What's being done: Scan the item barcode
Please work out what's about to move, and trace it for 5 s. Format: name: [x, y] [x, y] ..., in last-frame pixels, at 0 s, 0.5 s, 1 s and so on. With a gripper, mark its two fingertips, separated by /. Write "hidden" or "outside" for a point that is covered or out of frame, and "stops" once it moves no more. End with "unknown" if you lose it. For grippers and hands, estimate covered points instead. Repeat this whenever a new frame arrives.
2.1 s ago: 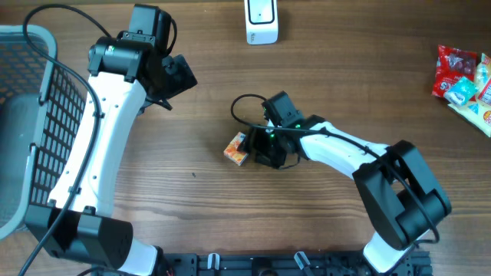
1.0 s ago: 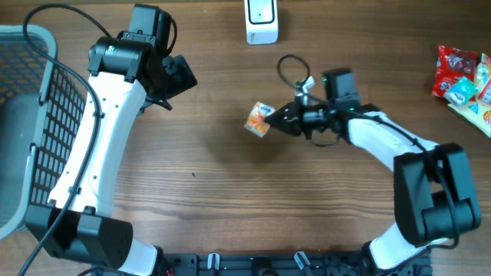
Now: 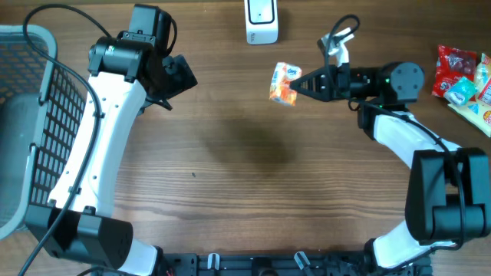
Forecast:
small orange tissue pack: [285, 84] [286, 84] [289, 80] [292, 107] [324, 136] [323, 138] [308, 114] [284, 95] [280, 116] [275, 115] [271, 114]
robot's left gripper: [146, 101]/[184, 82] [147, 94]/[185, 74] stops
robot's right gripper: [293, 86]/[293, 86] [293, 86]/[292, 86] [296, 82]/[295, 83] [299, 110]/[300, 111] [336, 130]/[355, 138] [309, 145]/[326, 141] [316, 136]/[317, 136] [278, 88]/[278, 88] [284, 128]/[287, 127] [287, 134]/[309, 133] [289, 117]/[308, 123]

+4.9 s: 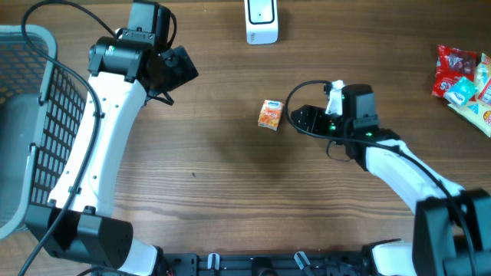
small orange tissue pack: [271, 114] [271, 114] [271, 114] [271, 114] [268, 73] hidden hidden hidden hidden hidden [487, 112]
robot's right gripper: [293, 114]/[314, 118] [274, 100]/[295, 106] [272, 118]/[282, 125] [275, 113]/[282, 118] [268, 105]/[268, 105] outside outside [439, 26]/[439, 26] [479, 80]/outside [455, 51]/outside [326, 111]/[363, 117]

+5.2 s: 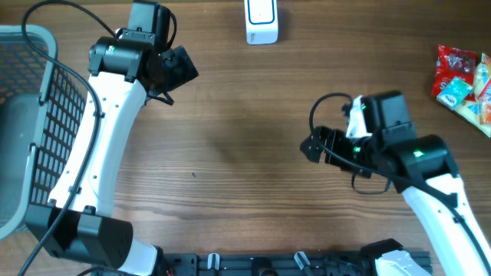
robot's right gripper: [302, 147]/[336, 158] [302, 158]/[336, 175] [289, 152]/[326, 155] [312, 149]/[347, 152] [335, 148]/[370, 143] [341, 143]/[376, 139] [367, 137]/[405, 142] [366, 139]/[410, 141] stops

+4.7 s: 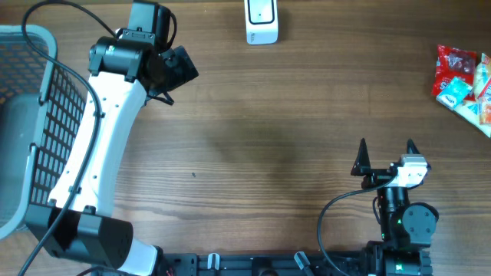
robot's left gripper: [148, 92]/[185, 72] [147, 96]/[186, 80] [157, 139]/[196, 143] [131, 155]/[172, 154] [119, 149]/[159, 145] [116, 149]/[157, 145] [119, 147]/[162, 146] [109, 151]/[151, 145] stops

